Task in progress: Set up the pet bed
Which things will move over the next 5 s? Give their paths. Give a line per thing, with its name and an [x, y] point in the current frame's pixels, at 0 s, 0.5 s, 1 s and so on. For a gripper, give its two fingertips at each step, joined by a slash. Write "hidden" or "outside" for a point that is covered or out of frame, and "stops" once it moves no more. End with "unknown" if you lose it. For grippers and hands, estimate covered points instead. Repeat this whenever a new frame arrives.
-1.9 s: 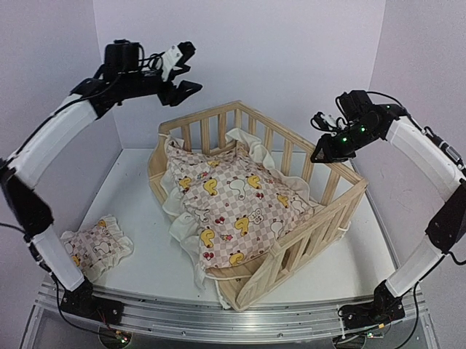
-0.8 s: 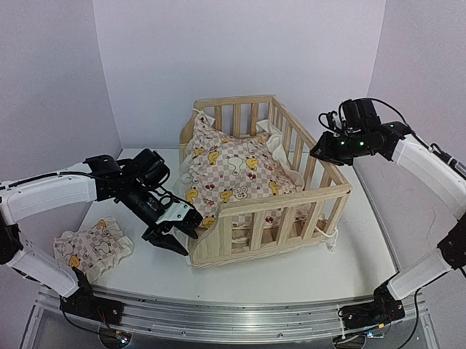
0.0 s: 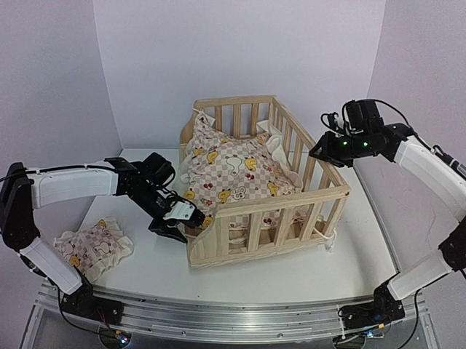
wooden pet bed frame: [261, 184] [260, 184] [248, 186] [242, 187] stops
large checkered duck-print cushion with white ties: [238, 176] [238, 176] [230, 178] stops
robot's left gripper: [193, 228]/[186, 242] [190, 233]/[190, 233] [218, 191]/[218, 191] [209, 213]/[209, 213] [208, 224]/[207, 224] [204, 225]/[203, 225] [199, 229]/[199, 229] [198, 230]/[198, 230] [202, 224]/[196, 230] [152, 177]/[150, 191] [157, 218]/[155, 235]
robot's right gripper: [310, 154]/[317, 157] [310, 154]/[318, 157] [298, 160]/[306, 163] [293, 157]/[303, 160] [257, 174]/[263, 172] [210, 278]/[215, 269] [198, 254]/[205, 249] [201, 252]/[211, 247] [200, 253]/[200, 253] [194, 263]/[195, 263] [197, 268]/[197, 267]

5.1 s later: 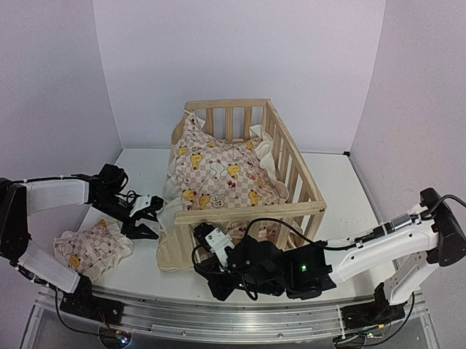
wooden pet bed frame: [242, 188] [242, 188] [242, 188] [242, 188] [242, 186] [246, 178] [248, 174] stops
large checkered duck-print cushion with white ties: [227, 180] [227, 180] [226, 178] [226, 177] [228, 174] [233, 166] stops
robot's left gripper: [160, 220]/[158, 237] [157, 220]/[157, 220] [146, 175]/[146, 175] [165, 170]/[165, 170] [190, 125]/[190, 125] [219, 205]/[219, 205] [248, 220]/[247, 224] [248, 203]/[237, 232] [209, 162]/[207, 181] [208, 174]/[209, 197] [215, 186]/[217, 198]
robot's right gripper: [197, 267]/[197, 267] [203, 267]/[203, 267] [192, 249]/[193, 248] [177, 213]/[177, 212] [188, 192]/[189, 192] [211, 171]/[211, 172] [215, 167]/[216, 168] [220, 168]/[221, 168] [223, 171]/[223, 171] [212, 177]/[213, 177] [212, 180]/[212, 180]

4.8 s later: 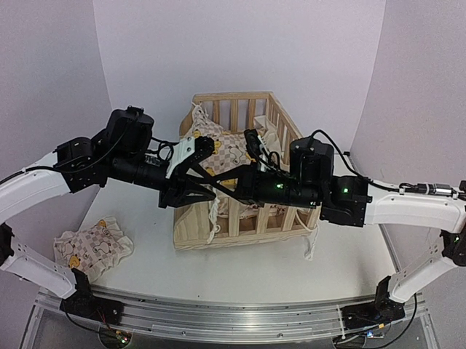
robot's left gripper: [213, 182]/[215, 197] [217, 192]/[217, 194] [218, 197]/[218, 197] [214, 197]/[214, 197] [208, 206]/[208, 206] [207, 207]/[207, 207] [207, 207]/[207, 207] [207, 200]/[207, 200] [193, 205]/[193, 205] [194, 220]/[187, 239] [196, 165]/[192, 183]
robot's right gripper: [212, 181]/[213, 181] [211, 180]/[212, 181] [215, 183]/[216, 184] [227, 184]/[233, 186] [215, 230]/[225, 223] [206, 232]/[218, 224] [206, 224]/[214, 219] [216, 222]/[216, 222] [232, 218]/[233, 218] [241, 220]/[242, 220] [241, 207]/[241, 206]

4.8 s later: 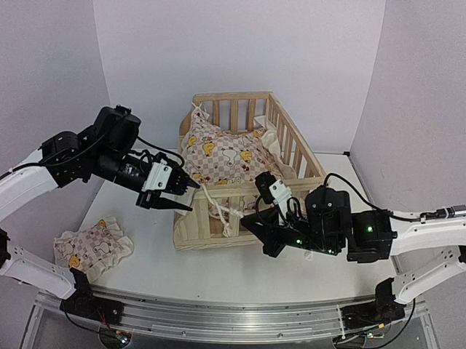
robot's left gripper: [198, 188]/[191, 209] [203, 172]/[199, 188] [209, 189]/[208, 191] [213, 178]/[213, 178] [210, 163]/[207, 172] [214, 167]/[208, 183] [213, 171]/[207, 183] [216, 171]/[208, 187] [207, 187]/[206, 191] [212, 180]/[208, 191] [215, 174]/[209, 186]
robot's right gripper: [243, 221]/[243, 221] [239, 190]/[239, 190] [235, 173]/[235, 173] [248, 166]/[248, 166] [239, 172]/[239, 172] [239, 162]/[239, 161] [235, 163]/[235, 162] [235, 165]/[235, 165] stops

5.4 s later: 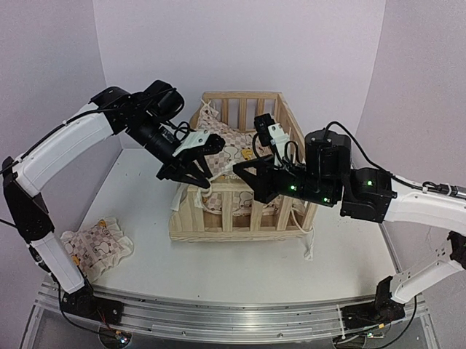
robot's left gripper: [212, 181]/[209, 187] [209, 172]/[209, 173] [210, 156]/[210, 156] [212, 150]/[212, 151] [213, 149]/[213, 149] [213, 149]/[213, 149] [213, 148]/[213, 149] [212, 147]/[212, 147] [211, 153]/[211, 153] [214, 148]/[214, 148] [217, 148]/[217, 148]
robot's right gripper: [236, 168]/[236, 168] [229, 176]/[229, 176] [207, 196]/[208, 195] [238, 159]/[244, 157] [208, 169]/[213, 167] [207, 169]/[212, 167] [200, 167]/[204, 166] [203, 165]/[203, 165] [220, 165]/[221, 165] [222, 167]/[227, 166] [214, 168]/[217, 167]

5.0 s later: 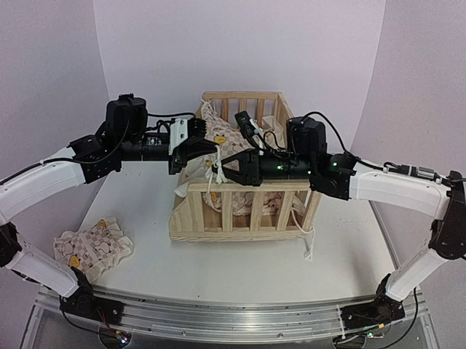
robot's left gripper: [217, 147]/[217, 148] [220, 147]/[220, 147] [222, 146]/[222, 147] [222, 146]/[222, 147] [224, 147]/[224, 148] [224, 173]/[224, 174] [214, 184]/[207, 209] [197, 219]/[197, 235] [202, 217]/[211, 228] [210, 213]/[220, 221] [213, 209]/[214, 210]
robot's right gripper: [214, 168]/[217, 167] [227, 169]/[231, 167] [219, 171]/[223, 169] [218, 168]/[219, 168] [235, 160]/[236, 160] [236, 167]/[237, 167] [237, 167]/[237, 167] [234, 167]/[234, 166] [234, 166]/[234, 166] stops

